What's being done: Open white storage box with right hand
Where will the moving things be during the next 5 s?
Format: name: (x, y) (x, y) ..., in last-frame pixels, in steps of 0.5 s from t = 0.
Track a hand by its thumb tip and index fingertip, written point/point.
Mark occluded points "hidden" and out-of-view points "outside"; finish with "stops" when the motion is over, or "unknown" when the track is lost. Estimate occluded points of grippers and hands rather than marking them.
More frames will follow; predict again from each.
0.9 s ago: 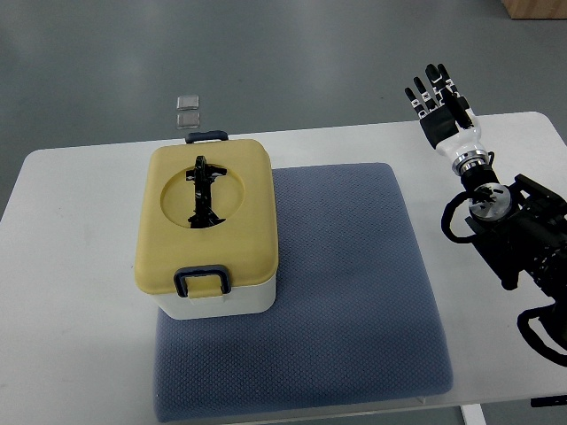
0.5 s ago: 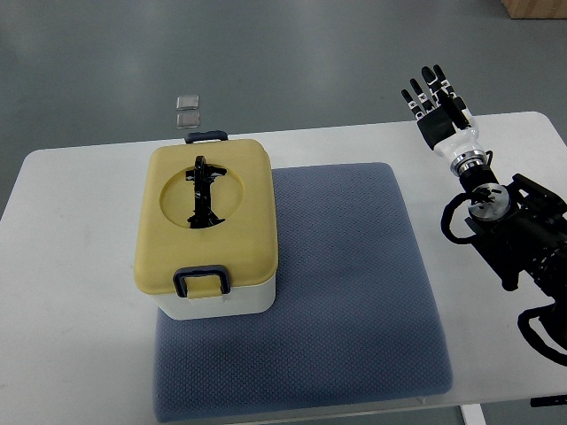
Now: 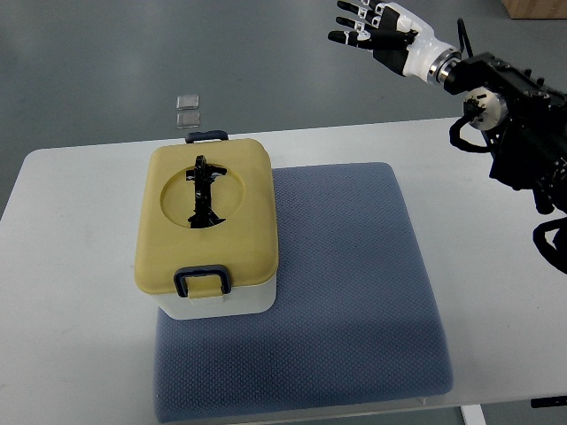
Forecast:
yellow lid with black handle: (207, 215) (207, 215) (207, 215) (207, 215) (207, 215) (200, 220) (274, 190) (348, 160) (361, 192) (358, 240) (360, 246)
white storage box: (209, 233) (209, 233) (209, 233) (209, 233) (209, 233) (201, 237) stops
black and white robot hand: (330, 36)/(340, 4) (283, 81)/(235, 10) (260, 133)/(199, 76) (236, 185)/(164, 143) (215, 188)/(152, 158) (198, 189)/(170, 188) (277, 154)/(251, 153) (357, 118)/(332, 116) (375, 156)/(350, 155) (376, 214)/(353, 212) (391, 176)/(370, 156)

